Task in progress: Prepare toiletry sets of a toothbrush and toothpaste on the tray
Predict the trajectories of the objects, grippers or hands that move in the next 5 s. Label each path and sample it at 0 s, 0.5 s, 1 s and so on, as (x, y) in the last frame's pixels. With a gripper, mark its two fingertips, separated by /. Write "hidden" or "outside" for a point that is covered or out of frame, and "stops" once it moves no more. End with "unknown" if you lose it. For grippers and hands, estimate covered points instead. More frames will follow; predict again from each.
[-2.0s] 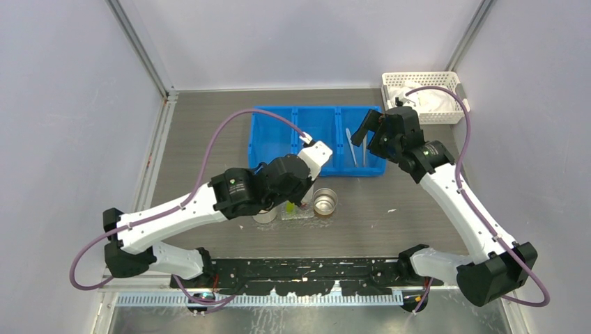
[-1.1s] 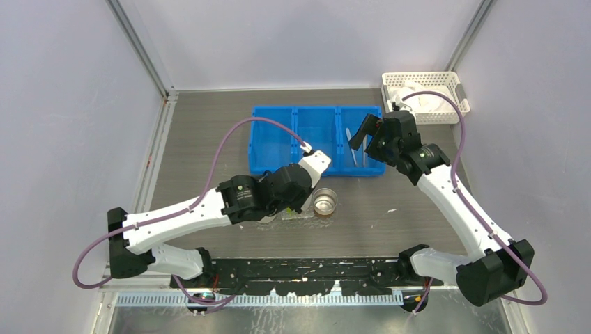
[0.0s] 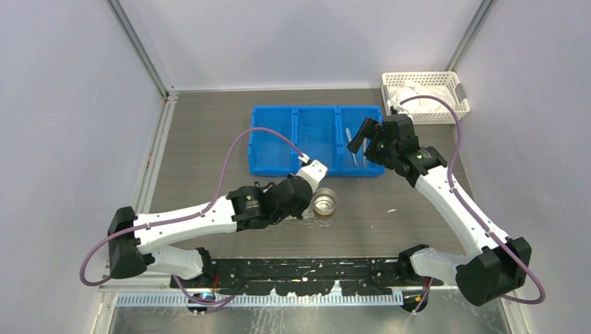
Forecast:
light blue toothbrush: (351, 148) (351, 148) (351, 148) (351, 148) (351, 148) (353, 148) (354, 148) (345, 150) (312, 188) (292, 208) (279, 217)
robot's left gripper: (305, 197)/(306, 198) (295, 189)/(310, 200) (267, 158)/(294, 171) (251, 159)/(278, 169) (253, 163)/(279, 174) (254, 165)/(280, 176) (254, 167)/(279, 177) (258, 167)/(282, 177) (241, 166)/(267, 172) (211, 181)/(236, 181) (206, 185)/(231, 183)
robot's right gripper: (350, 145)/(374, 156) (348, 146)/(372, 157) (355, 126)/(368, 133) (351, 146)/(365, 149) (347, 155)/(357, 155) (350, 149)/(352, 149) (362, 141)/(364, 141) (341, 154)/(343, 154) (312, 195)/(314, 194) (280, 216)/(283, 215) (279, 222)/(281, 221)

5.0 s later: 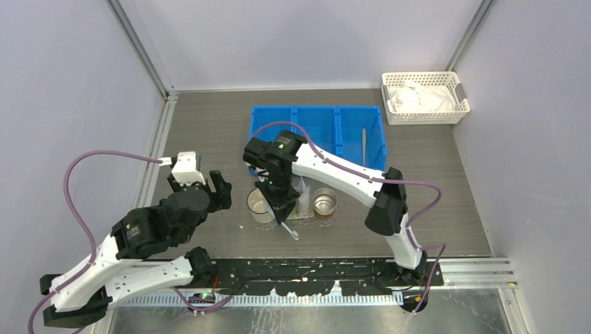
light blue toothbrush: (279, 218) (276, 211) (274, 206) (274, 208) (271, 212) (267, 208) stops
robot's left gripper: (206, 184)/(231, 183) (201, 187)/(225, 185) (202, 187)/(227, 186) (203, 187)/(227, 186) (204, 186)/(228, 185) (204, 186)/(229, 184) (204, 185)/(232, 185) (219, 172)/(252, 175) stops
robot's right gripper: (280, 222)/(282, 221) (271, 216)/(273, 215) (274, 209)/(277, 208) (273, 212)/(275, 211) (270, 215)/(274, 213) (267, 215)/(277, 212) (264, 172)/(279, 168) (340, 132)/(361, 135) (355, 135)/(372, 138) (358, 148)/(370, 150) (358, 151)/(367, 152)

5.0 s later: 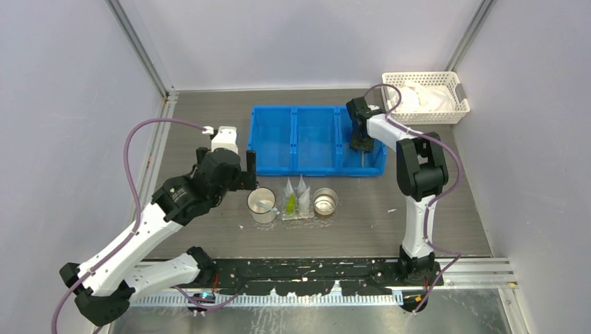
beige toothbrush: (363, 148) (359, 149) (364, 117) (347, 149) (346, 191) (338, 206) (328, 209) stops
robot's left gripper: (221, 169)/(253, 171) (220, 169)/(252, 170) (220, 169)/(252, 171) (223, 173)/(255, 174) (225, 175)/(256, 175) (225, 176)/(255, 177) (224, 177)/(254, 178) (222, 177)/(253, 178) (221, 152)/(253, 152) (227, 143)/(256, 144) (231, 139)/(258, 138)
robot's right gripper: (358, 151)/(365, 152) (358, 151)/(360, 151) (362, 118)/(364, 118) (347, 149)/(349, 149) (347, 199)/(350, 198) (340, 213)/(342, 213) (328, 215)/(330, 215) (320, 203)/(333, 201) (341, 135)/(360, 138) (334, 139)/(352, 140) (335, 135)/(342, 135)

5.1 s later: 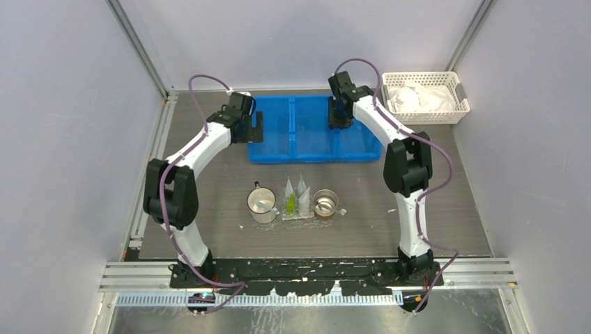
blue three-compartment bin: (315, 129) (307, 111) stops
robot's left gripper: (231, 139)/(257, 139) (228, 119)/(254, 116) (219, 109)/(247, 104) (239, 169)/(262, 174) (236, 203)/(258, 204) (216, 181)/(243, 176) (190, 169)/(218, 161) (179, 166)/(208, 158) (175, 163)/(206, 155) (186, 172)/(215, 167) (197, 175)/(225, 174)
robot's right gripper: (332, 128)/(339, 128) (322, 109)/(329, 109) (327, 109)/(352, 110) (347, 130)/(375, 131) (343, 195)/(370, 196) (383, 156)/(408, 168) (395, 149)/(420, 161) (398, 143)/(424, 154) (396, 138)/(422, 147) (400, 153)/(427, 163) (396, 159)/(422, 168)

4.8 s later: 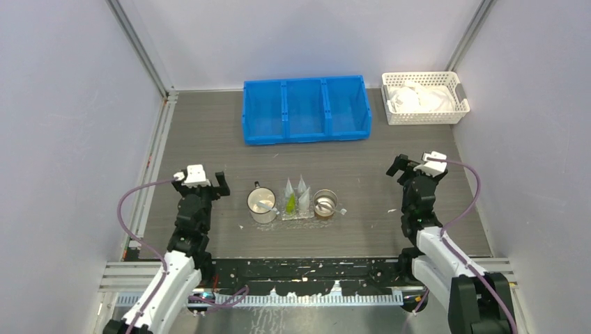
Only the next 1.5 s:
robot's left gripper: (193, 175)/(221, 172) (198, 175)/(224, 173) (196, 171)/(221, 168) (202, 162)/(226, 160)
robot's right gripper: (398, 157)/(425, 166) (396, 156)/(421, 165) (390, 160)/(415, 168) (388, 157)/(412, 163)

